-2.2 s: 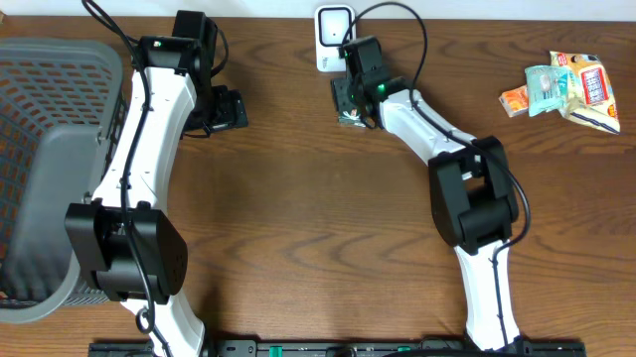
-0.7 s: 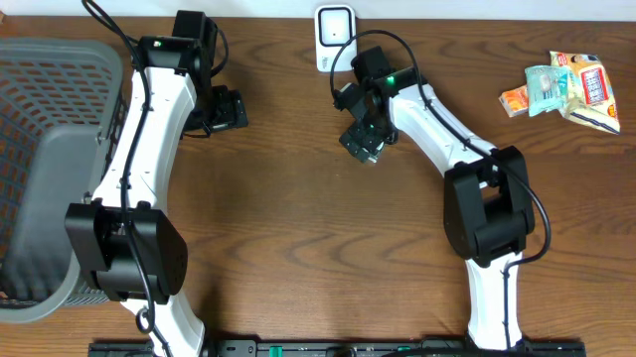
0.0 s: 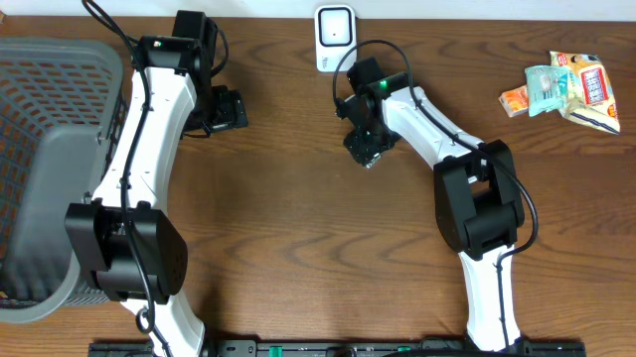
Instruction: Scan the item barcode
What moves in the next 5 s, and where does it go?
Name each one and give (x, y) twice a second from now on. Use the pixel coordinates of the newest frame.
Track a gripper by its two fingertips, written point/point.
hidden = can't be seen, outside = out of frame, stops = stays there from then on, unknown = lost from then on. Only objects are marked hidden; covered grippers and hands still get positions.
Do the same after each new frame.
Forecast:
small dark green box: (369, 152) (364, 155) (336, 123) (336, 94) (337, 85) (335, 76) (331, 63) (327, 59) (332, 38) (338, 20) (341, 14)
robot's right gripper: (357, 159)/(379, 144) (348, 159)/(371, 150) (322, 130)/(341, 133) (335, 79)/(339, 99) (333, 70)/(337, 94) (333, 62)/(336, 87) (326, 49)/(328, 74) (328, 44)/(332, 65) (323, 40)/(341, 48) outside/(354, 3) (329, 9)/(351, 12)

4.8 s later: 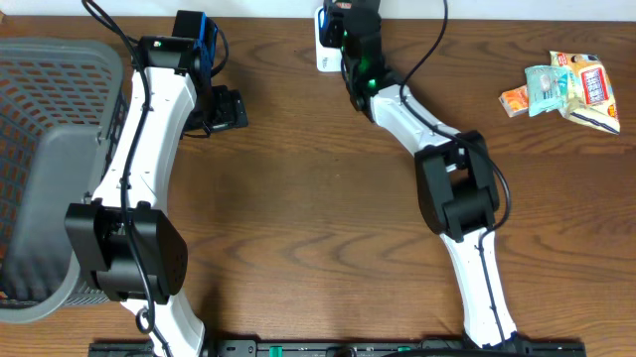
small dark green box: (340, 14) (342, 15) hidden hidden hidden hidden hidden hidden (572, 82) stops
robot's right gripper: (330, 7)/(352, 10) (334, 14)/(357, 17) outside/(490, 7) (575, 45)/(613, 66) (562, 66)/(609, 89) (538, 44)/(592, 70) (497, 133)/(556, 150) (485, 204)/(544, 221) (486, 196)/(545, 212) (468, 194)/(525, 194) (455, 198)/(510, 192)

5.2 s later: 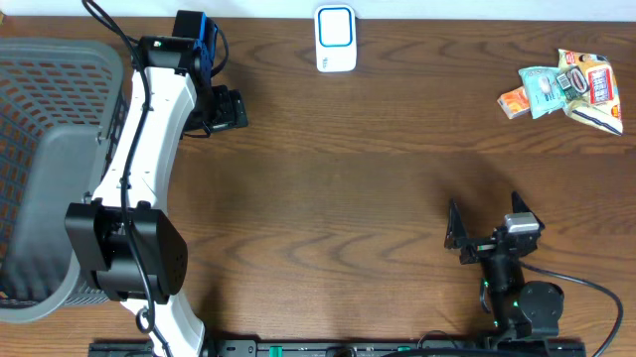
robot's left gripper: (183, 134)/(232, 125) (183, 134)/(232, 125) (183, 134)/(232, 125) (183, 134)/(232, 125) (183, 134)/(232, 125) (183, 134)/(232, 125) (195, 135)/(244, 128) (191, 164)/(242, 159) (194, 209)/(243, 216) (192, 211)/(242, 220) (178, 202)/(230, 206)

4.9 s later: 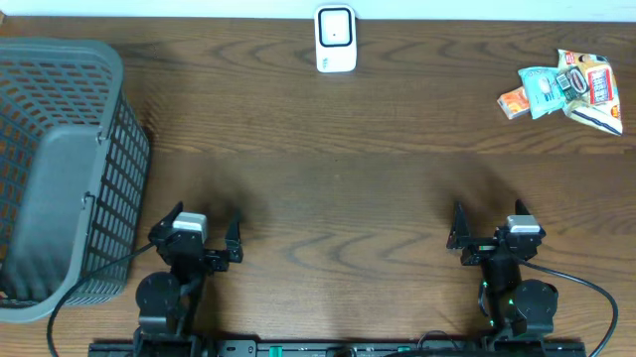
robot's left gripper: (182, 203)/(234, 209) (168, 201)/(221, 201) stops

